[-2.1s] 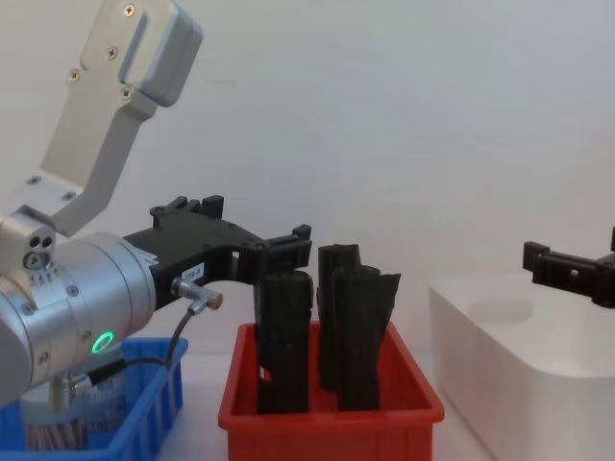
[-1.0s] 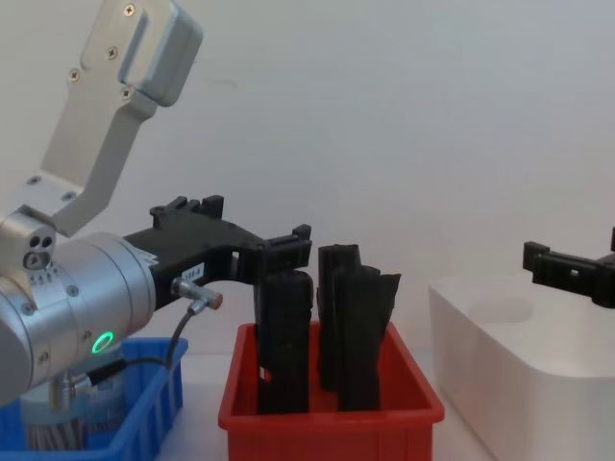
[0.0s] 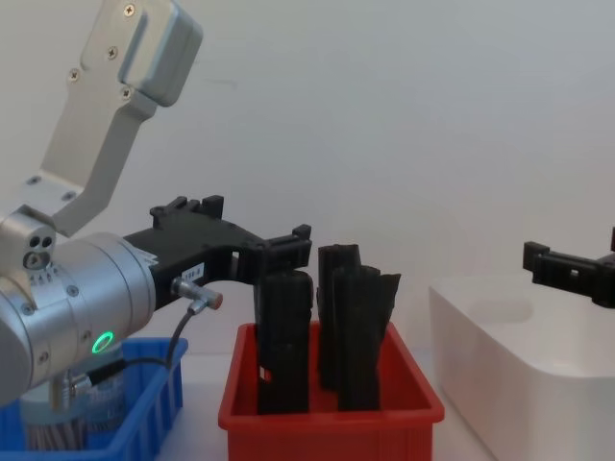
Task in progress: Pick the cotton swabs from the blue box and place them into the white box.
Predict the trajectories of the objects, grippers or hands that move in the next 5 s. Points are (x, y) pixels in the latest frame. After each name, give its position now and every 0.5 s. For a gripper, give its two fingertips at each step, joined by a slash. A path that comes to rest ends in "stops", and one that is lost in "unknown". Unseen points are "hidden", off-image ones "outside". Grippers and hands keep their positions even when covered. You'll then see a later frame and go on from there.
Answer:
black roll of garbage bags: (360, 348) (360, 348) (360, 348) (360, 348) (360, 348) (360, 348) (360, 348) (360, 348) (359, 347) (357, 329) (374, 264)
right gripper: (530, 260)/(613, 242) (516, 256)/(601, 239) (454, 251)/(525, 239) (401, 261)/(460, 246) (388, 275)/(443, 256) (359, 285)/(413, 264) (332, 302)/(386, 278) (321, 308)/(373, 282) (322, 306)/(360, 284) (326, 286)/(352, 268) (347, 220)/(373, 204)

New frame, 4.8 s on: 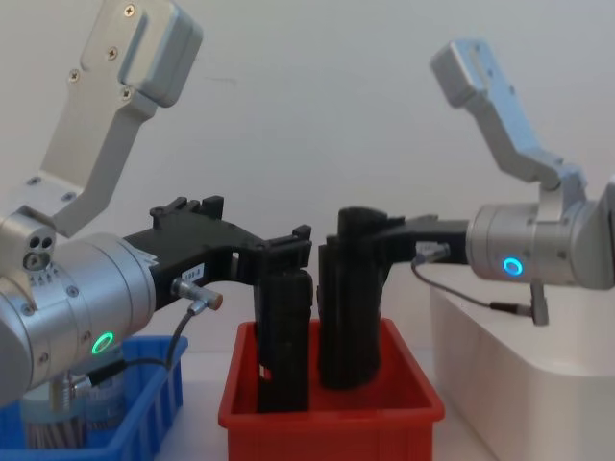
black roll of garbage bags: (359, 295) (403, 204) (477, 188) (532, 216) (558, 309) (574, 379) stops
left gripper: (214, 209)/(303, 246) (214, 209)/(303, 246) (214, 209)/(303, 246) (213, 209)/(301, 246) (208, 209)/(297, 246) (158, 220)/(250, 255) (52, 276)/(146, 307) (0, 351)/(74, 380) (0, 369)/(75, 396) (3, 382)/(81, 405) (10, 385)/(88, 409)
right gripper: (332, 249)/(357, 231) (378, 162)/(406, 150) (453, 147)/(484, 137) (503, 155)/(544, 146) (514, 198)/(579, 186) (520, 220)/(595, 208) (522, 225)/(597, 213) stops

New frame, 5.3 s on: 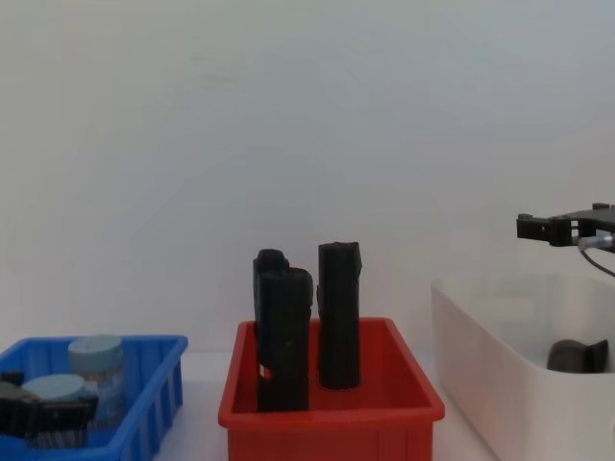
cotton swab jar with light blue lid: (56, 425) (56, 425) (56, 425) (56, 425) (56, 425) (56, 425) (61, 403) (88, 317) (132, 185) (177, 54) (264, 12)
left gripper: (15, 387)/(90, 411) (13, 385)/(88, 409) (12, 385)/(87, 409) (16, 386)/(90, 410) (25, 390)/(93, 410) (31, 392)/(90, 408) (36, 366)/(95, 384) (61, 276)/(121, 295) (104, 147)/(166, 165) (147, 17)/(210, 36) (235, 0)/(297, 0)
right gripper: (522, 227)/(598, 215) (522, 227)/(598, 215) (522, 227)/(598, 215) (522, 227)/(598, 215) (522, 227)/(598, 215) (522, 227)/(598, 215) (522, 227)/(598, 215) (511, 222)/(586, 209) (484, 209)/(555, 193) (457, 196)/(525, 177) (434, 211)/(497, 178)

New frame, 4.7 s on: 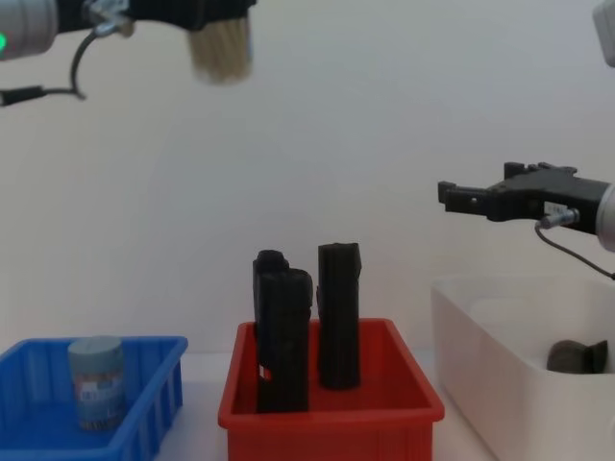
cotton swab jar with light blue lid: (217, 19) (296, 7) (333, 30) (339, 45) (347, 55) (356, 61) (362, 69) (364, 78) (366, 82) stops
left gripper: (186, 0)/(249, 0) (268, 0)/(330, 0) (307, 0)/(370, 7) (315, 7)/(377, 19) (323, 12)/(385, 27) (331, 15)/(394, 34) (336, 24)/(399, 45) (338, 33)/(402, 56) (339, 38)/(403, 61) (339, 40)/(402, 64) (339, 42)/(402, 66)
right gripper: (444, 196)/(509, 175) (427, 221)/(489, 181) (395, 225)/(455, 167) (376, 197)/(440, 140) (354, 172)/(420, 119) (332, 154)/(400, 106) (328, 131)/(397, 86) (325, 121)/(397, 77) (324, 125)/(391, 82) (328, 130)/(384, 92) (332, 135)/(377, 101)

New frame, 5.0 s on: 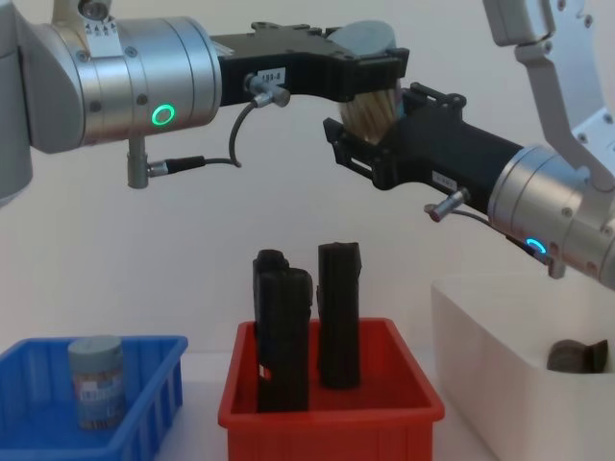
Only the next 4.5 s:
cotton swab jar with light blue lid: (368, 84) (369, 85) (386, 92) (446, 121) (516, 183) hidden hidden hidden hidden hidden
left gripper: (339, 42)/(402, 66) (337, 41)/(405, 68) (328, 38)/(412, 72) stops
right gripper: (332, 135)/(377, 101) (334, 136)/(378, 101) (351, 141)/(396, 108) (412, 165)/(458, 135) (484, 221)/(530, 195) (489, 255)/(540, 227) (477, 282)/(533, 252) (468, 305)/(527, 274) stops

